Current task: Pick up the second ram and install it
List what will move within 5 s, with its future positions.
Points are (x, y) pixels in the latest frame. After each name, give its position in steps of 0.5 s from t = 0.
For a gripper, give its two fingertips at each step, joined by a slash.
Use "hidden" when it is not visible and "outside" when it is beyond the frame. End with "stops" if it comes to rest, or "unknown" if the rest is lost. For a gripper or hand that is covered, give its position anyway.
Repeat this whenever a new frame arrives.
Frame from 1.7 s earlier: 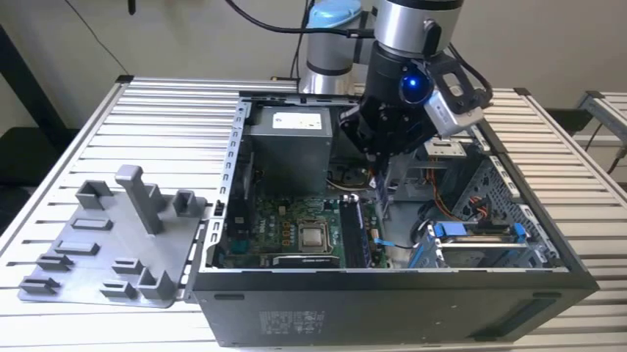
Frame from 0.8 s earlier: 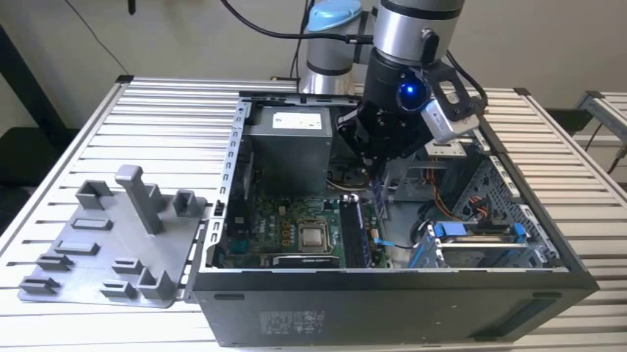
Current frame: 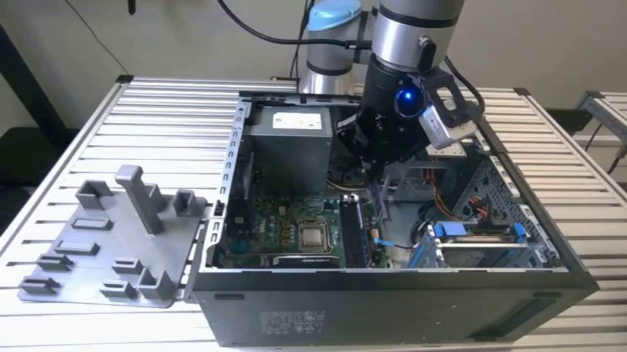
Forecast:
RAM stick: (378, 199) (378, 201) (377, 202) (373, 205) (369, 207) (366, 210) (364, 213) (362, 216) (361, 219) (358, 222) (357, 224)
gripper: (375, 177)/(372, 177) (374, 179)/(371, 179) (374, 180)/(371, 180) (371, 185)/(368, 184) (368, 189)/(365, 189) (364, 192)/(362, 192) (362, 196)/(360, 196) (361, 200)/(358, 200) (359, 204)/(356, 204) (357, 209)/(354, 209) (355, 213)/(352, 213)

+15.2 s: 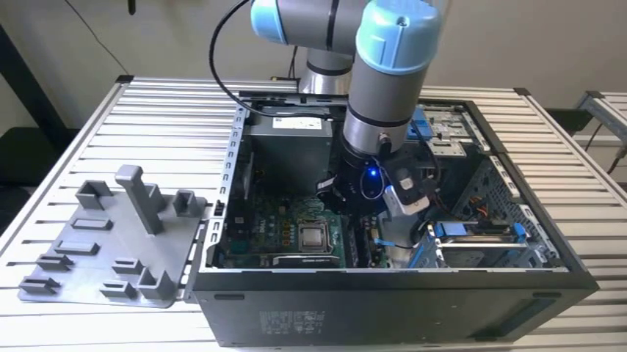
gripper: (353, 224)/(351, 224) (353, 225)/(351, 224) (353, 225)/(351, 225) (356, 225)/(348, 225) (359, 220)/(347, 220) (361, 212)/(349, 212) (361, 211)/(350, 210) (356, 210)/(355, 210) stops

